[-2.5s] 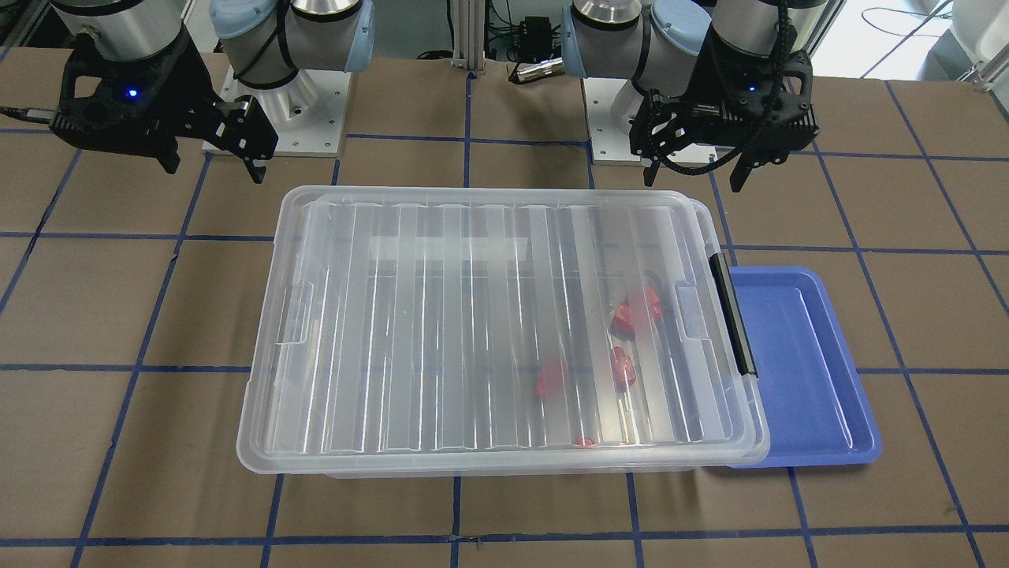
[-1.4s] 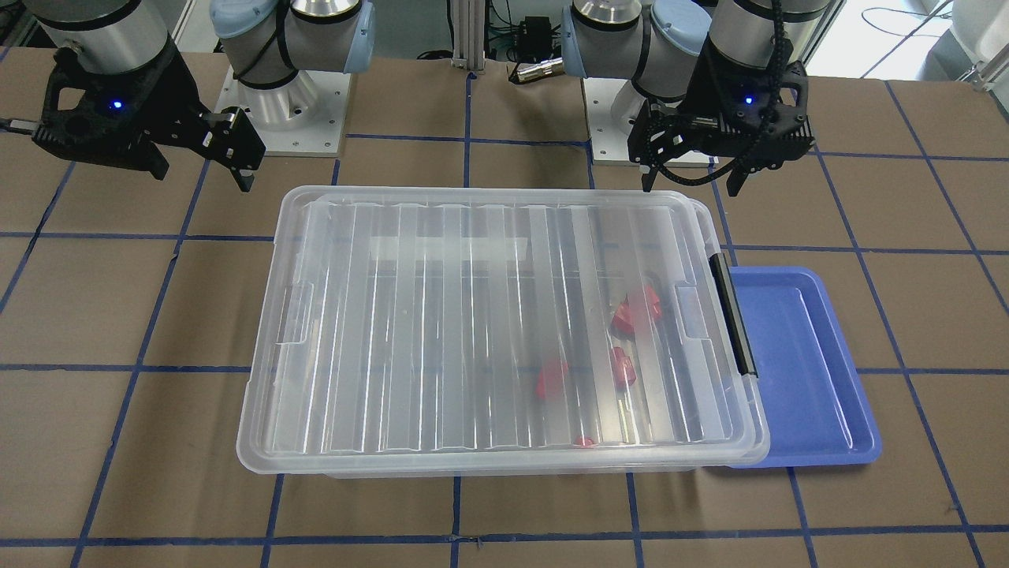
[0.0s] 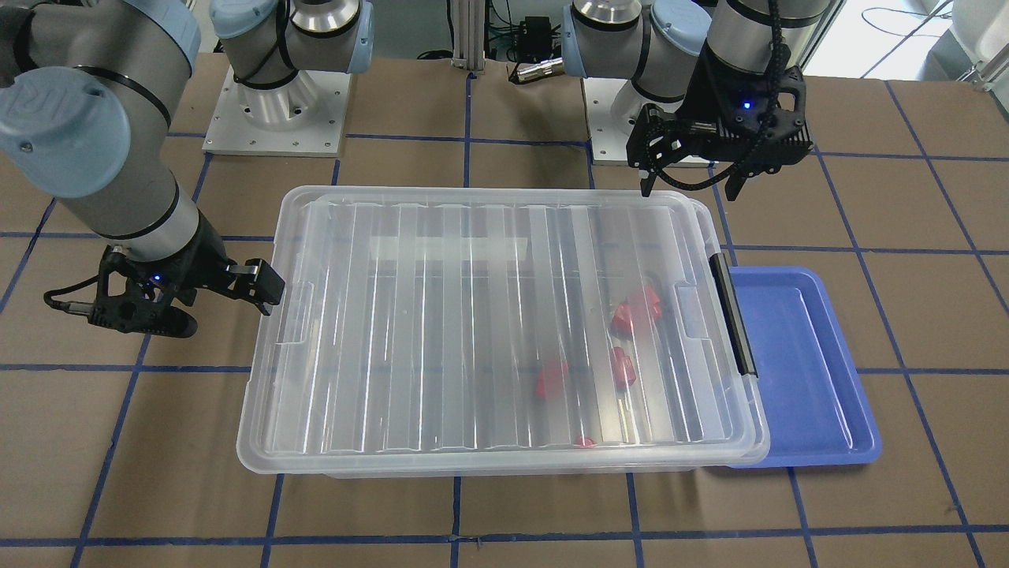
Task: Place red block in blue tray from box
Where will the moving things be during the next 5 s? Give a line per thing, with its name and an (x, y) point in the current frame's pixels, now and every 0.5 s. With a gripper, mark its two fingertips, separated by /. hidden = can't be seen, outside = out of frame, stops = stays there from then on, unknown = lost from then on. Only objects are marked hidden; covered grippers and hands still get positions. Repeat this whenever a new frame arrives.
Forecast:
clear plastic box lid: (498, 322) (498, 322) (498, 322) (484, 322) (455, 322) (423, 321) (392, 320) (361, 319) (340, 317) (332, 317) (325, 316)
robot's left gripper: (724, 196)/(647, 193) (724, 199)/(647, 195) (725, 199)/(648, 195) (723, 204)/(646, 200) (723, 205)/(646, 201) (721, 209)/(644, 204) (717, 229)/(642, 228) (707, 248)/(637, 249) (695, 295)/(626, 297) (683, 337)/(620, 341) (670, 353)/(610, 357)
robot's right gripper: (267, 307)/(196, 298) (281, 319)/(213, 312) (279, 328)/(212, 321) (271, 330)/(202, 325) (238, 330)/(167, 325) (203, 330)/(131, 328) (163, 327)/(89, 329) (128, 323)/(52, 329) (111, 322)/(33, 329) (95, 321)/(16, 328) (83, 317)/(1, 324)

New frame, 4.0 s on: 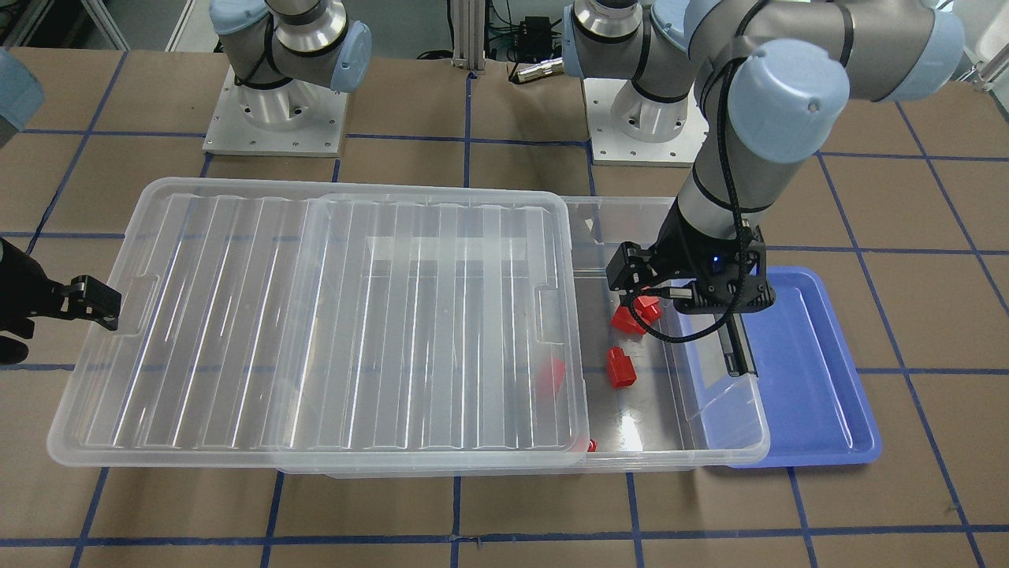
red block: (621, 368) (621, 368) (621, 368) (622, 369) (625, 371) (628, 373) (636, 368) (683, 334) (740, 320) (789, 335) (819, 347)
robot's left gripper: (694, 297)/(626, 299) (683, 338)/(619, 341) (669, 354)/(610, 358) (656, 369)/(600, 376) (648, 374)/(598, 383) (632, 378)/(609, 382) (645, 375)/(624, 379) (679, 332)/(655, 335) (768, 312)/(742, 313) (828, 326)/(804, 323) (817, 358)/(796, 357)
robot's right gripper: (110, 322)/(32, 329) (94, 320)/(16, 328) (82, 317)/(0, 324) (57, 271)/outside (66, 246)/outside (67, 246)/outside (67, 246)/outside (69, 249)/outside stops

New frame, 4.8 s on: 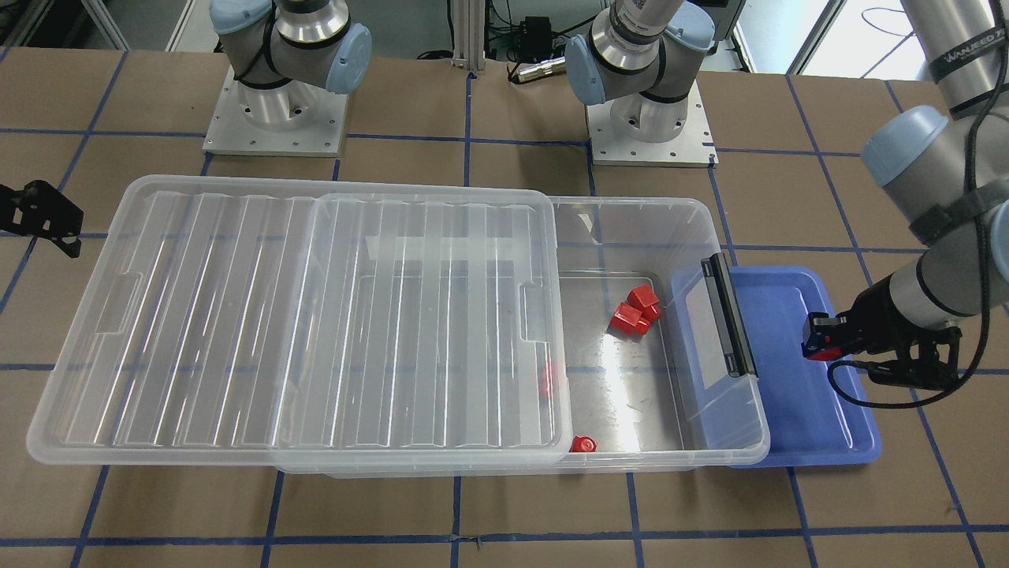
clear plastic box lid: (322, 316) (322, 316) (322, 316) (322, 316) (322, 316) (322, 316) (325, 316) (333, 317) (372, 319) (416, 321) (456, 321)
red block: (823, 346) (809, 350) (795, 354) (781, 358) stops
robot's left gripper: (825, 352)/(803, 350) (795, 363)/(775, 362) (799, 361)/(769, 360) (835, 330)/(779, 331) (791, 283)/(721, 287) (735, 252)/(662, 257) (721, 247)/(650, 255) (715, 238)/(643, 246) (716, 227)/(642, 232) (724, 228)/(649, 231) (725, 225)/(650, 229)
robot's right gripper: (73, 251)/outside (76, 251)/outside (77, 251)/outside (74, 253)/outside (50, 266)/outside (52, 301)/outside (68, 298)/outside (93, 293)/(22, 295) (135, 297)/(65, 297) (179, 302)/(110, 299) (221, 305)/(154, 298)

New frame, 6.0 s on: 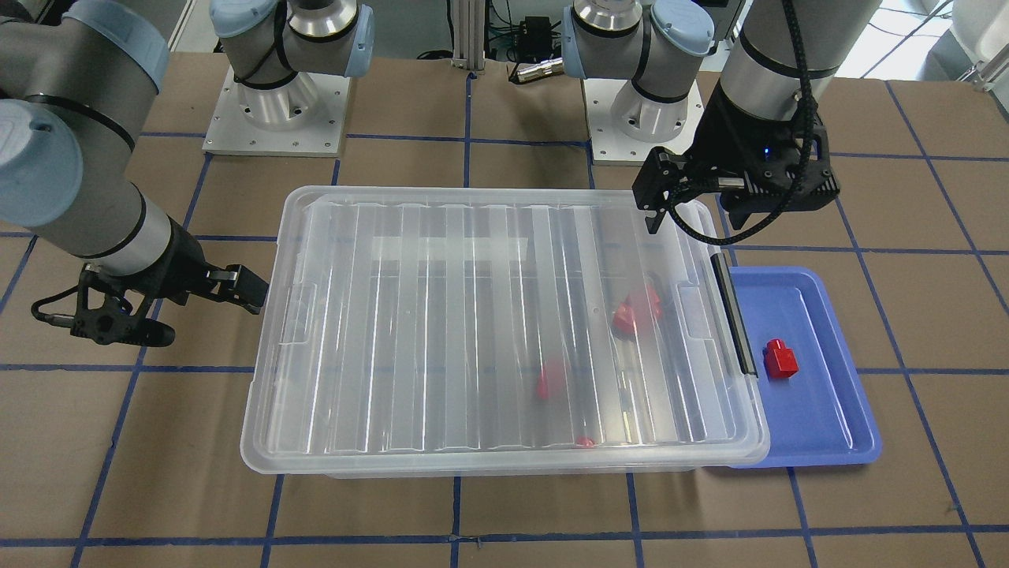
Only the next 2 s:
robot's right gripper: (255, 305)/(188, 296) (232, 259)/(158, 250) (252, 185)/(177, 175) (249, 168)/(173, 157) (252, 173)/(176, 162)

